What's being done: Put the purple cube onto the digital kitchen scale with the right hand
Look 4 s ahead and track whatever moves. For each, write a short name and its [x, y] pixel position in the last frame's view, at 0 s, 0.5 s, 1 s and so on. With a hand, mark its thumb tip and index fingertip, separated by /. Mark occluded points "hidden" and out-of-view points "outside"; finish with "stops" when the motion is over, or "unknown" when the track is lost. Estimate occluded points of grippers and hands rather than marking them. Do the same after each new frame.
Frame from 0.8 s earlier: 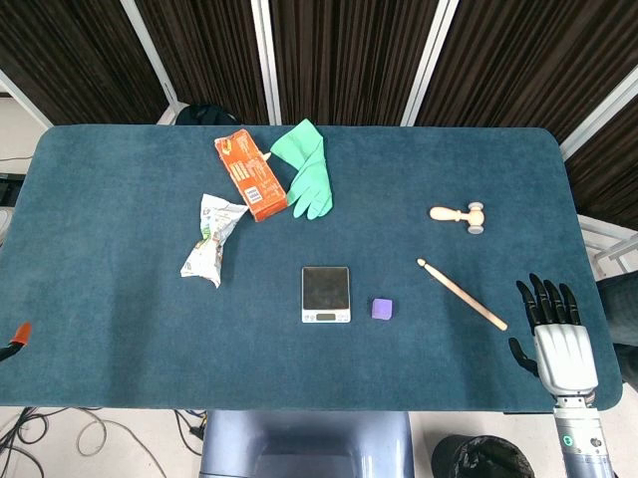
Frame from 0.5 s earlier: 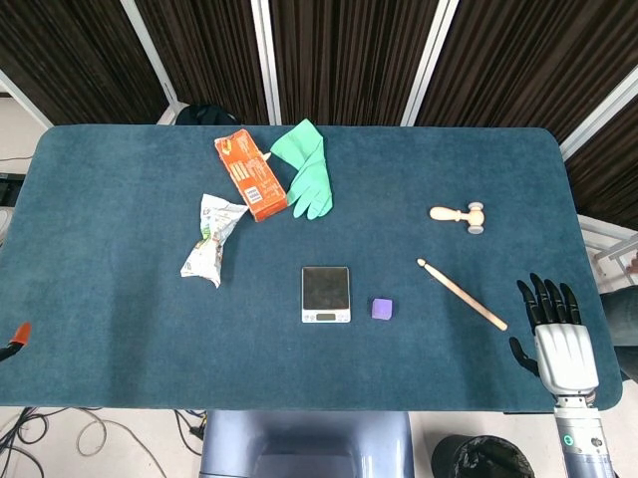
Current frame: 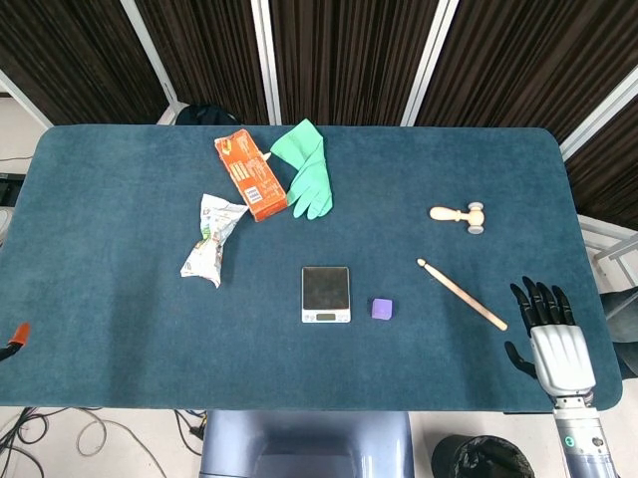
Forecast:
purple cube: [382, 309] [382, 309] [382, 309] [382, 309] [382, 309] [372, 303] [347, 292] [332, 295] [332, 295]
right robot hand: [508, 345]/[513, 286] [465, 335]/[460, 278] [408, 331]/[398, 281] [388, 323]/[382, 294] [385, 320]/[382, 297] [376, 313]/[373, 291] [352, 303]/[347, 280] [337, 306]/[327, 260] [373, 303]/[362, 238]

